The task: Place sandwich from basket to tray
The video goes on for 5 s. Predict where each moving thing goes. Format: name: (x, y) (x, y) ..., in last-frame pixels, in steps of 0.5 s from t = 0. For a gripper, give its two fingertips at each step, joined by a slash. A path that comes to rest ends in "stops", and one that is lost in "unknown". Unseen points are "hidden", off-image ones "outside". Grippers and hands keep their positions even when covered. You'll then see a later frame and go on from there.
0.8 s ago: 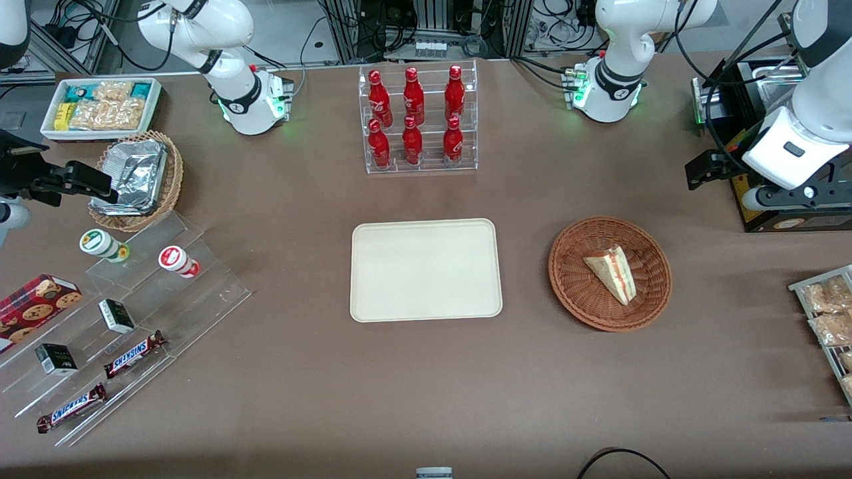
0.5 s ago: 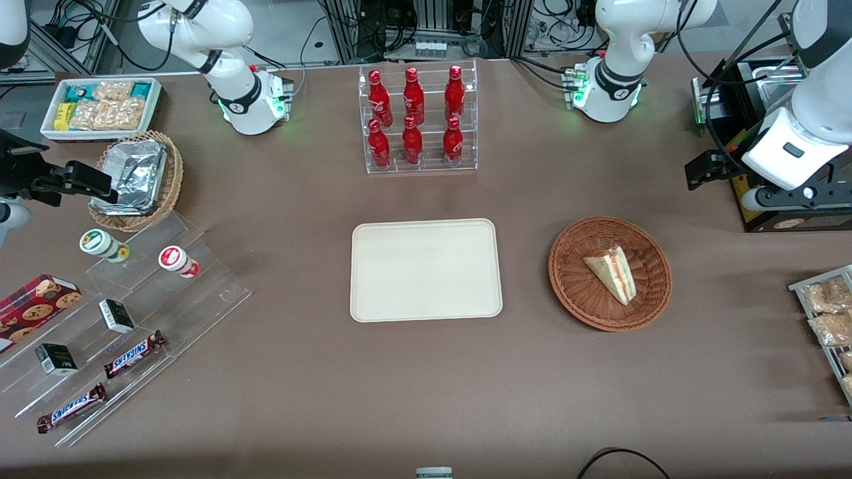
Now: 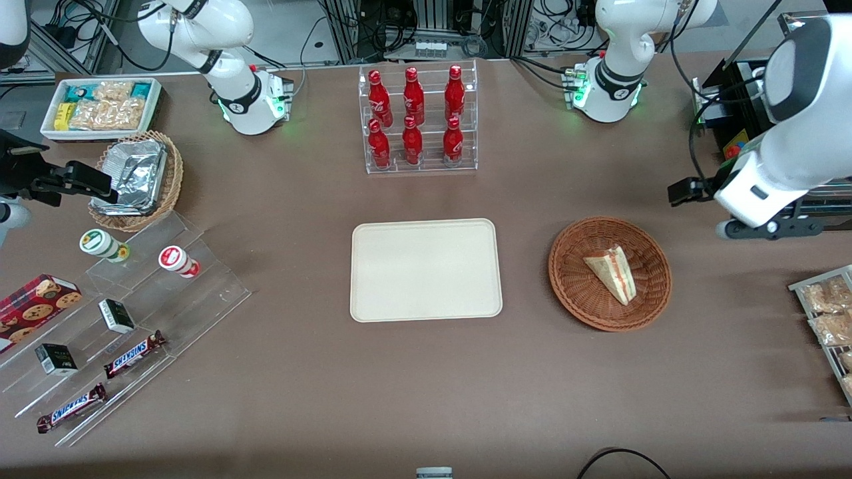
wedge sandwich: (612, 273) (612, 273) (612, 273) (612, 273) (612, 273) (612, 273) (616, 274) (614, 276) (576, 275) (511, 275) (461, 274)
gripper: (675, 201)/(726, 199) (647, 224)/(692, 223) (629, 235)/(670, 233) (619, 248)/(653, 233) (606, 262)/(632, 239) (600, 268)/(623, 244) (604, 266)/(615, 255) (617, 264)/(622, 261) (579, 255)/(586, 253) (510, 256)/(516, 255) (437, 250)/(443, 250)

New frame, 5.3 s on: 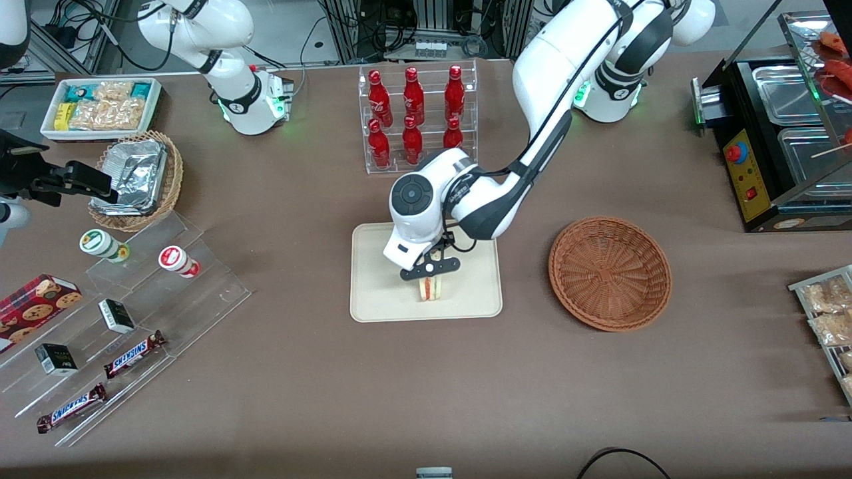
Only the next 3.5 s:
gripper: (425, 255)/(431, 253) (426, 258)/(431, 257) (416, 262)/(436, 257) (426, 262)/(464, 252) (494, 269)/(535, 262) (551, 257)/(595, 255) (606, 239)/(652, 241) (672, 201)/(724, 207)

